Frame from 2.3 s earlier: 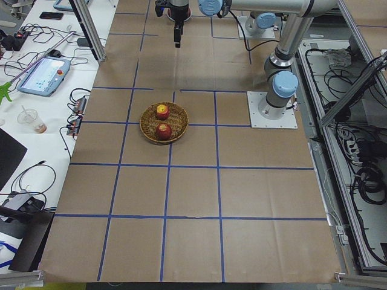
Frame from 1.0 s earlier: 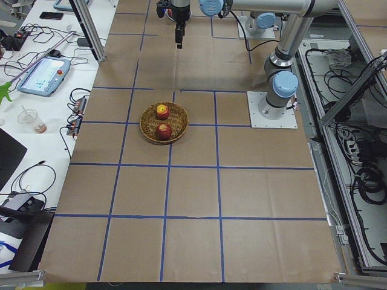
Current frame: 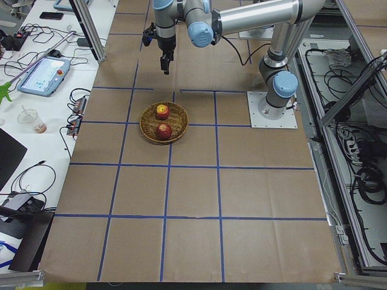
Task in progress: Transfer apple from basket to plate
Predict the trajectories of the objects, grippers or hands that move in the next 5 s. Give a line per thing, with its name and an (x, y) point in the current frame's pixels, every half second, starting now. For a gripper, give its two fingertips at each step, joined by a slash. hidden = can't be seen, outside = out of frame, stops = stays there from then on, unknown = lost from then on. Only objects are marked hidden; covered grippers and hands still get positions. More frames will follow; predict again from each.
red-yellow apple: (163, 111) (163, 111) (163, 111) (163, 110) (164, 100) (166, 90) (171, 74) (176, 58) stops
robot's left gripper: (168, 74)/(172, 61) (162, 98)/(166, 85) (160, 114)/(164, 101) (162, 119)/(165, 105) (163, 116)/(165, 107) (166, 92)/(167, 85) (173, 67)/(174, 61) (177, 60)/(178, 55) (177, 62)/(178, 56) (177, 60)/(179, 52) (180, 49)/(181, 38)

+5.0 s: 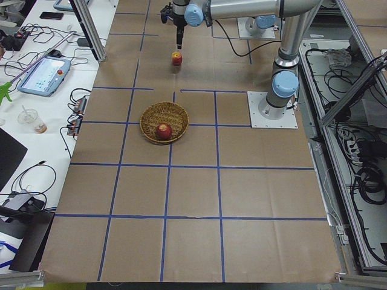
red-yellow apple: (177, 59) (177, 59) (177, 59) (177, 59) (177, 59) (177, 59) (177, 59) (171, 40) (167, 26) hidden hidden
robot's left gripper: (180, 49)/(181, 38) (194, 46)/(195, 35) (199, 43)/(201, 32) (200, 43)/(202, 32) (199, 44)/(201, 33) (198, 47)/(200, 35) stops
robot's right gripper: outside outside (171, 17)/(172, 9) (169, 43)/(170, 34) (170, 58)/(172, 49) (176, 63)/(177, 53) (177, 63)/(178, 55) (172, 52)/(173, 46) (166, 21)/(167, 16) outside outside

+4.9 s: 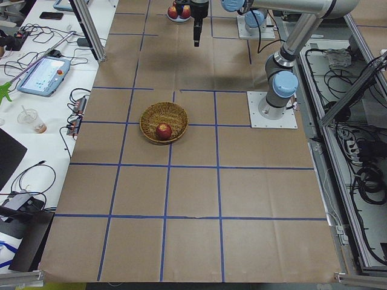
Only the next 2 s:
robot's right gripper: outside (180, 2)/outside (179, 2)/outside outside outside

